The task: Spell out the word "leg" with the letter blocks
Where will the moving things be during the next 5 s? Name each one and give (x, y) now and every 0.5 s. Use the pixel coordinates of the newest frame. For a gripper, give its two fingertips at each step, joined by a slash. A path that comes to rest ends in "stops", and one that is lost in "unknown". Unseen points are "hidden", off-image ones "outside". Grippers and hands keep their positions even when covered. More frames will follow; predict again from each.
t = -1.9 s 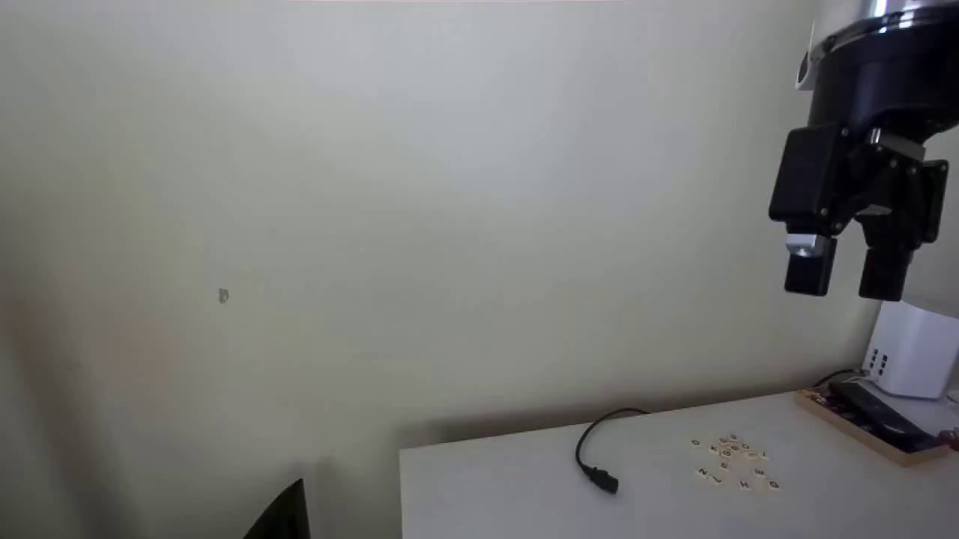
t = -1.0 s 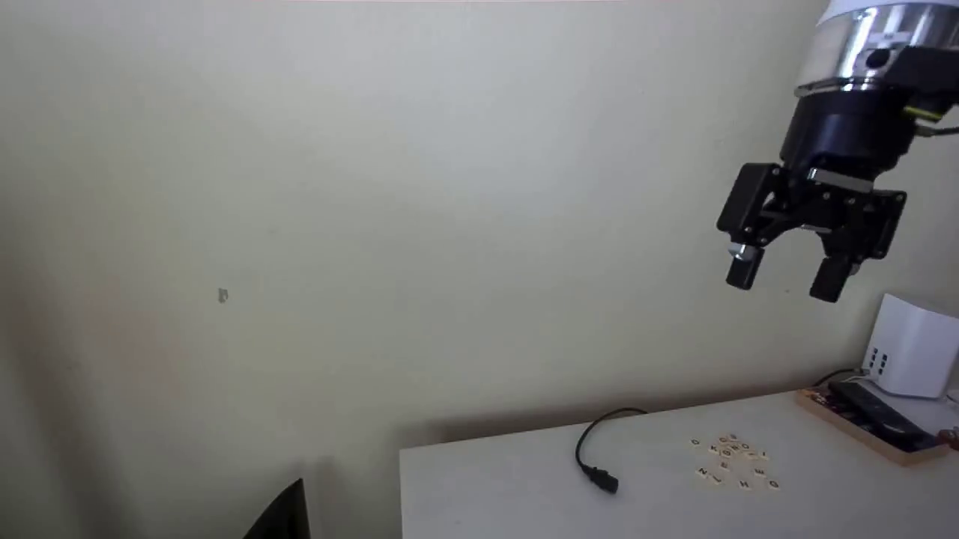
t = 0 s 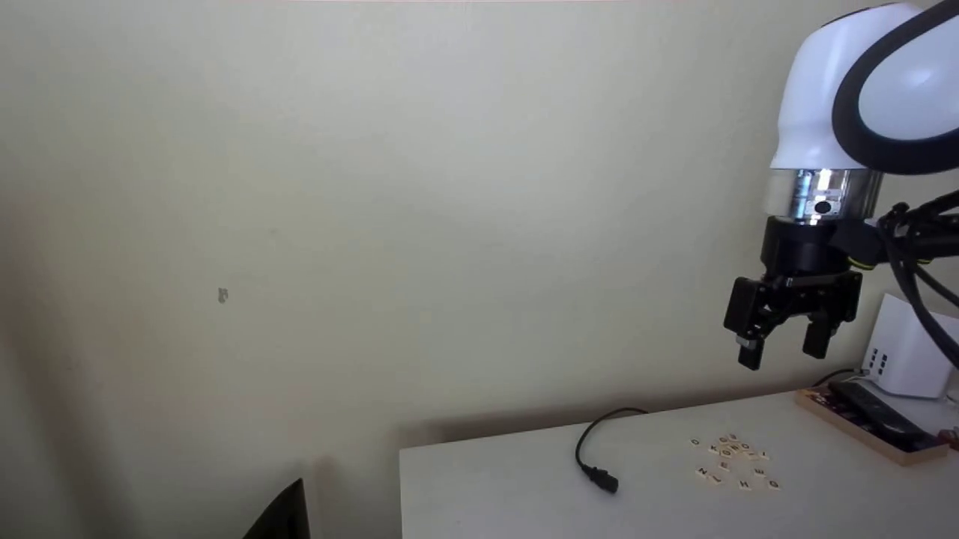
gripper: (809, 354)/(749, 364) (809, 357)/(746, 366) (799, 398)/(732, 401) (816, 430)/(751, 433) (798, 446)/(746, 448) (759, 466)/(741, 468) (729, 465)/(729, 465) (728, 464)/(727, 464) (725, 467)/(724, 467) (720, 478)/(719, 478) (719, 481)/(718, 481)

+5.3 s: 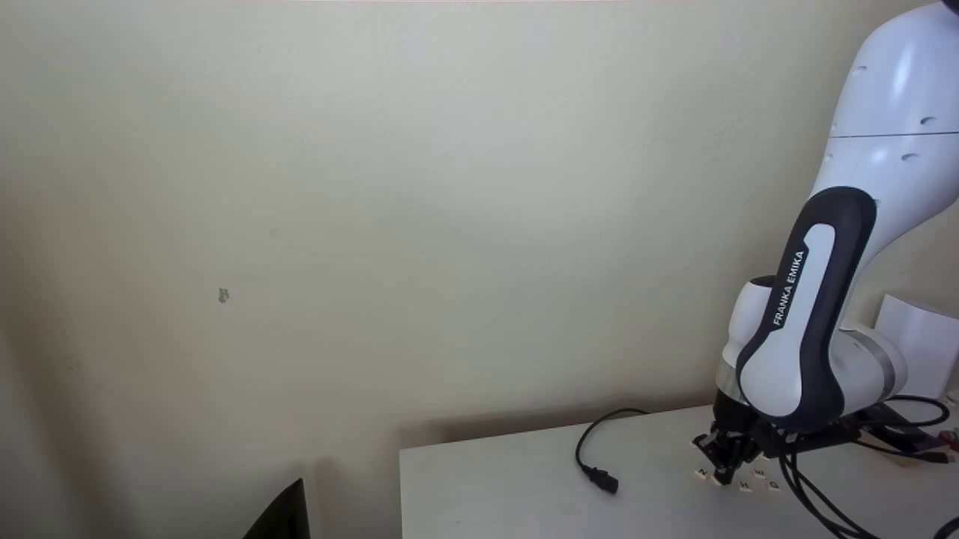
letter tile L: (718, 479) (726, 479) (742, 483) (757, 487) (756, 491) (743, 494) stops
cream letter tile: (745, 485) (746, 487) (760, 493) (773, 500) stops
gripper: (722, 481)/(721, 481) (731, 480)/(730, 480) (740, 484)/(740, 484) (763, 488)/(763, 488) (766, 490)/(766, 490) (748, 494)/(747, 494) (740, 495)/(740, 496) (753, 494)/(752, 494) (753, 465)/(753, 465) (741, 448)/(740, 448) (727, 454)/(727, 454)

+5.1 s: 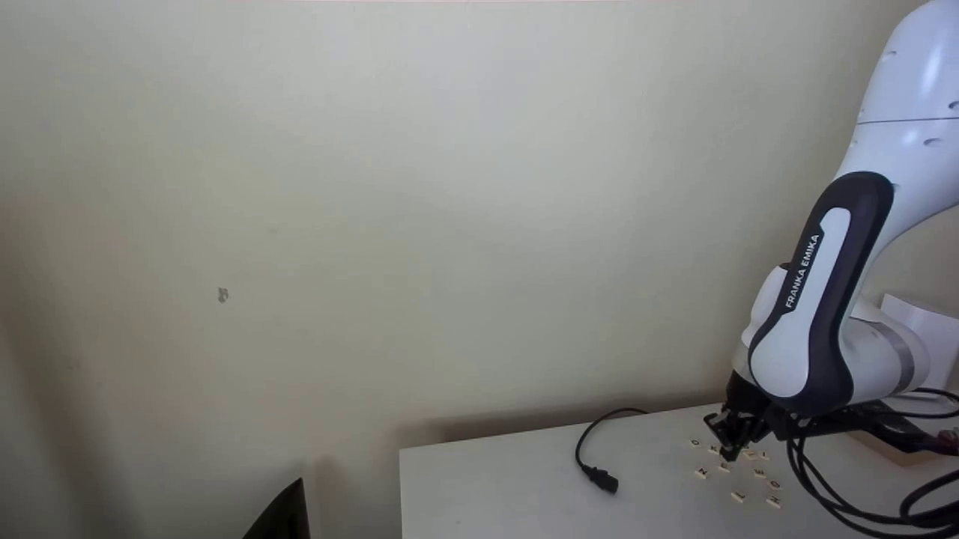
letter tile E: (724, 466) (724, 466) (724, 466) hidden hidden (748, 489) stops
gripper: (727, 458)/(726, 458) (726, 467)/(725, 467) (725, 467)/(724, 467) (724, 468)/(724, 468) (733, 480)/(733, 480) (752, 488)/(752, 488) (755, 490)/(755, 490) (754, 491)/(754, 492) stops

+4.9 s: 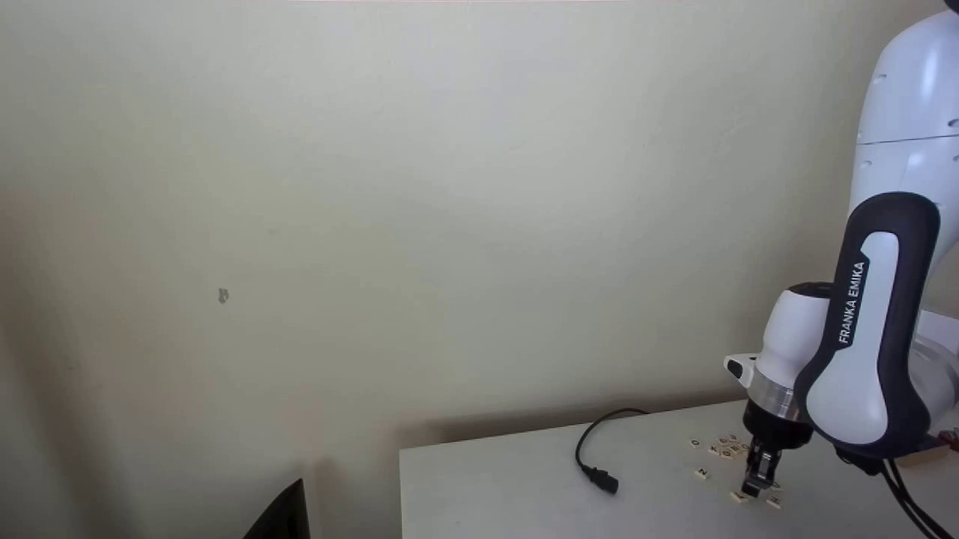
gripper: (748, 493)/(748, 493) (749, 491)/(749, 492) (748, 479)/(748, 479) (763, 475)/(763, 475) (776, 476)/(775, 476) (779, 483)/(779, 483) (776, 488)/(776, 488) (767, 486)/(766, 486) stops

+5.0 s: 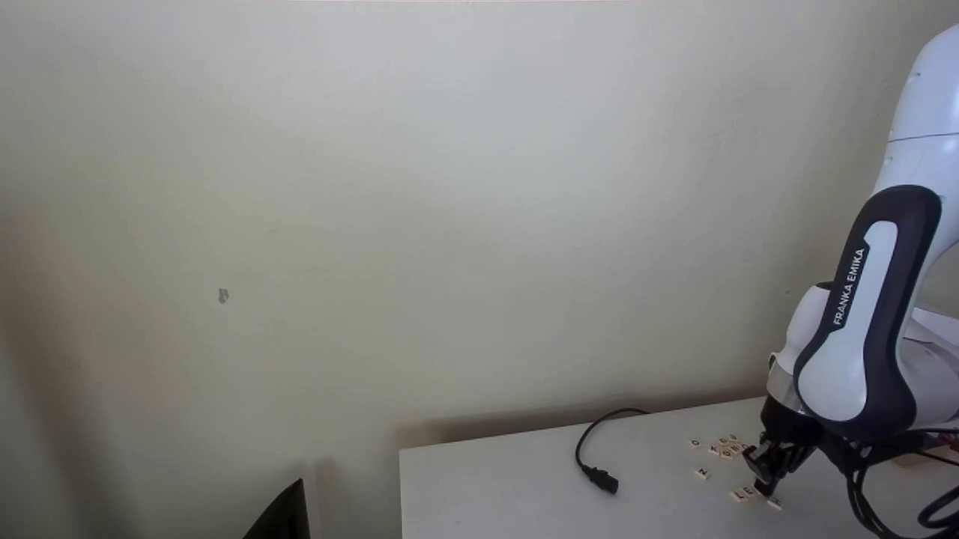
cream letter tile: (773, 502) (773, 502) (773, 502) (773, 502) (774, 502) (775, 503) (776, 502) (781, 498) (783, 487) (774, 473) (771, 470)
gripper: (762, 492)/(762, 492) (764, 491)/(763, 491) (763, 480)/(763, 480) (777, 492)/(777, 492) (780, 497)/(780, 497) (780, 501)/(780, 502) (787, 505)/(786, 505) (790, 499)/(790, 500) (798, 489)/(798, 489) (784, 474)/(784, 474) (777, 459)/(776, 459)

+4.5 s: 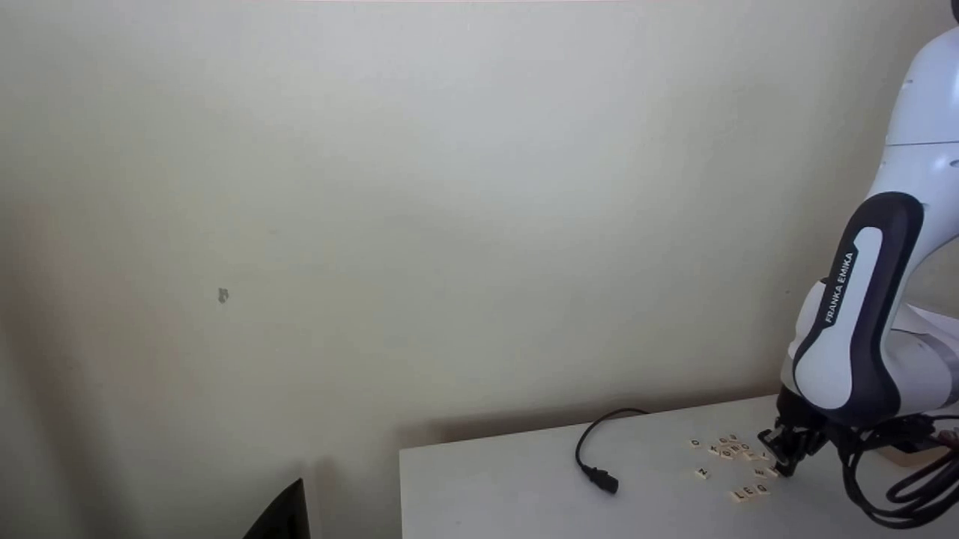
gripper: (783, 473)/(783, 473) (777, 458)/(776, 458) (770, 461)/(770, 461) (766, 479)/(765, 479) (770, 490)/(770, 490) (767, 490)/(767, 490) (765, 490)/(764, 490) (764, 491)/(763, 491) (763, 490)/(763, 491) (759, 478)/(758, 478) (752, 475)/(752, 476)

